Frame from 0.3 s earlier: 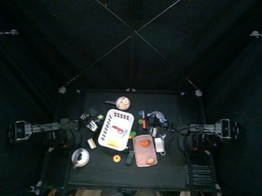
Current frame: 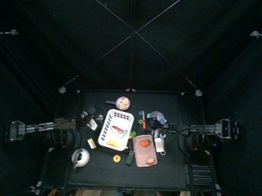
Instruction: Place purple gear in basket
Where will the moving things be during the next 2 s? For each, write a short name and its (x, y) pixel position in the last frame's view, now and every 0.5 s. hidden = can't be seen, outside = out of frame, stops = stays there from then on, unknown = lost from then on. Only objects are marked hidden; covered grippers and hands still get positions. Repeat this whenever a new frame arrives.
purple gear: (99, 119) (112, 122) (122, 124) (125, 124) (125, 125)
robot's left gripper: (101, 121) (113, 125) (124, 122) stops

